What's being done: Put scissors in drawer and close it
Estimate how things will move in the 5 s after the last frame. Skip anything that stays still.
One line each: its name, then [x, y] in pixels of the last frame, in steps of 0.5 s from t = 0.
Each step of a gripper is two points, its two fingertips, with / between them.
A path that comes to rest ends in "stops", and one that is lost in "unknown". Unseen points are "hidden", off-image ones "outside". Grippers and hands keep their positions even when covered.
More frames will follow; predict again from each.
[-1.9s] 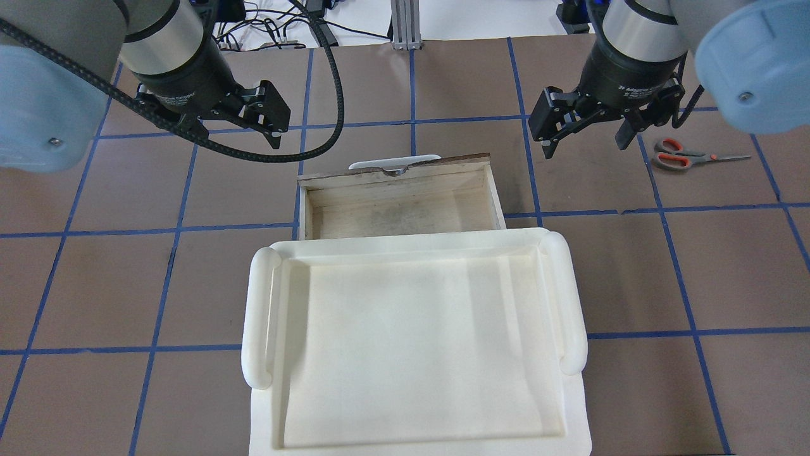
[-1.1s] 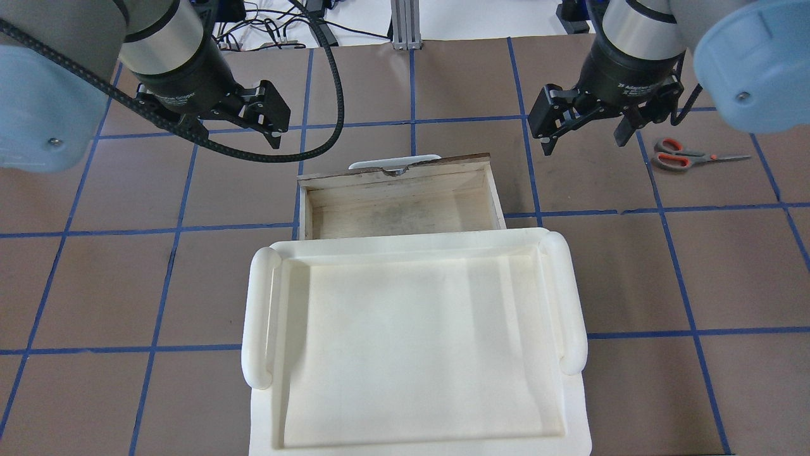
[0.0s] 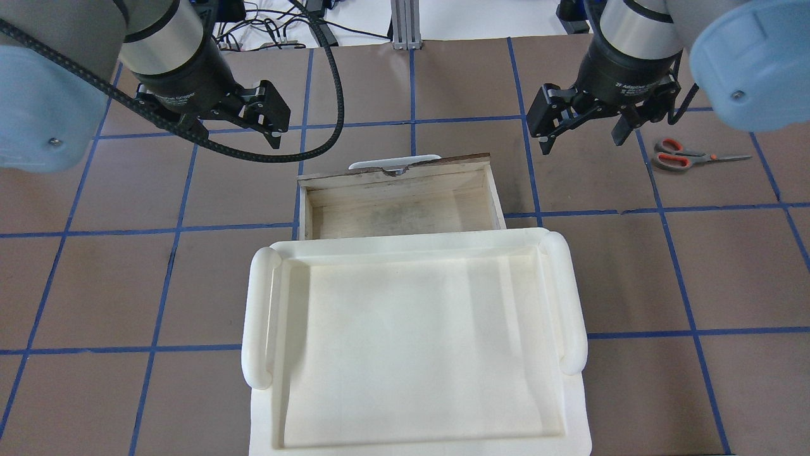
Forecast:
robot's right gripper: [546, 148]/[613, 140] [554, 142]/[617, 127] [620, 135]/[662, 101] [681, 136]/[692, 92] [705, 131]/[697, 87] [711, 136]/[696, 94] [723, 146]/[706, 107] [724, 152]/[707, 115] [721, 154]/[705, 118] [715, 160]/[699, 125] [712, 164]/[695, 130]

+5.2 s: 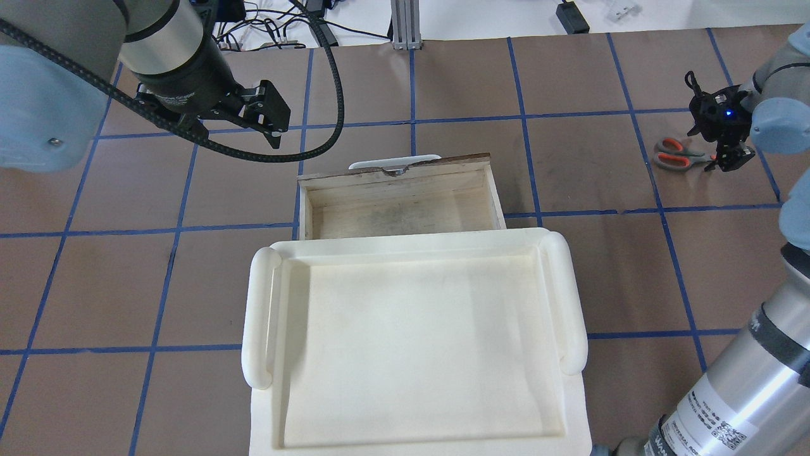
orange and grey scissors: [694, 156] [692, 155] [689, 154] [672, 135] [654, 117] [559, 115] [465, 146] [412, 174] [390, 196] [377, 210] [381, 209]
robot's right gripper: [710, 165]/[694, 132] [705, 159]/[697, 143] [706, 156]/[700, 144] [710, 140]/[704, 128] [668, 116]/[662, 103] [577, 122]/[573, 108] [478, 160]/[477, 145] [414, 194]/[414, 178] [393, 217]/[393, 202] stops

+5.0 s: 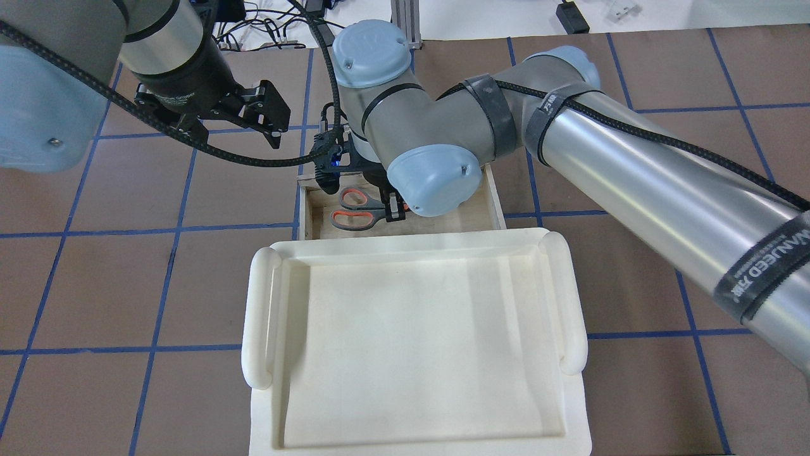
robot's left gripper: [209, 142]/[275, 143] [209, 142]/[275, 143] [209, 142]/[275, 143] [210, 144]/[276, 145] [217, 150]/[282, 151] [228, 148]/[292, 145] [282, 126]/[341, 120] [336, 112]/[389, 106] [356, 132]/[404, 129] [362, 151]/[407, 149] [373, 163]/[416, 158]
robot's right gripper: [396, 218]/[394, 203] [401, 212]/[398, 170] [430, 161]/[447, 110] [453, 128]/[503, 96] [555, 115]/[616, 98] [575, 123]/[641, 114] [577, 124]/[645, 116] [573, 128]/[642, 121] [555, 138]/[624, 132] stops

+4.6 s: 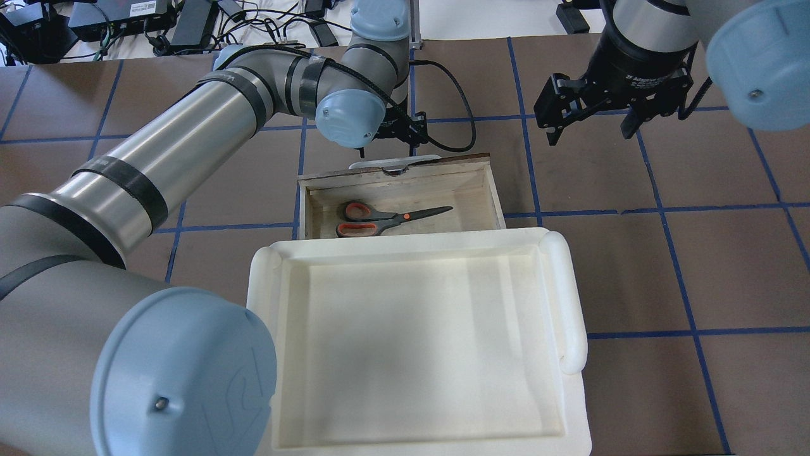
wooden drawer with white handle: [400, 206] [401, 207] [402, 208] [403, 211] [403, 218] [404, 229] [404, 248] [406, 275] hidden hidden hidden
robot's left gripper: [364, 154]/[408, 152] [374, 165]/[417, 160] [379, 173]/[423, 168] [384, 176]/[429, 170] [388, 177]/[435, 172] [385, 185]/[433, 180] [386, 203]/[436, 199] [383, 232]/[434, 230] [384, 245]/[435, 242] [384, 249]/[436, 247] [388, 212]/[441, 208]

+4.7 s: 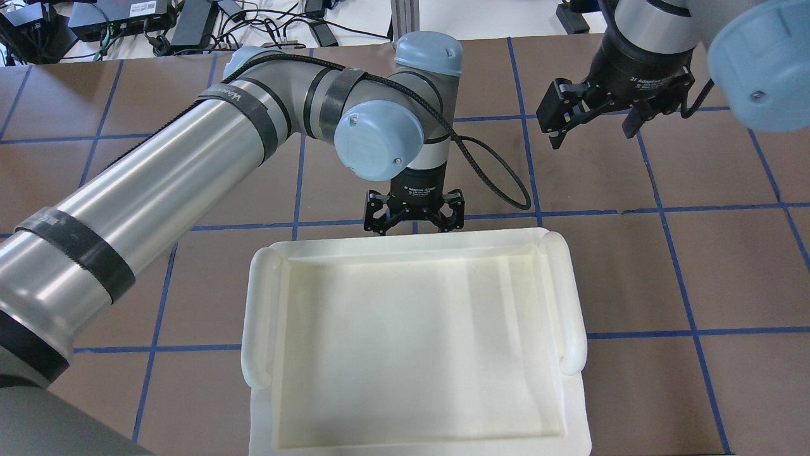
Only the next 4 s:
robot's left gripper: [386, 239]/[439, 236] [385, 181]/[440, 177] [378, 154]/[437, 150] [358, 144]/[418, 138] [301, 148]/[365, 144] [210, 141]/[276, 138] [189, 132]/[255, 127] [187, 137]/[254, 132] [187, 141]/[253, 136]

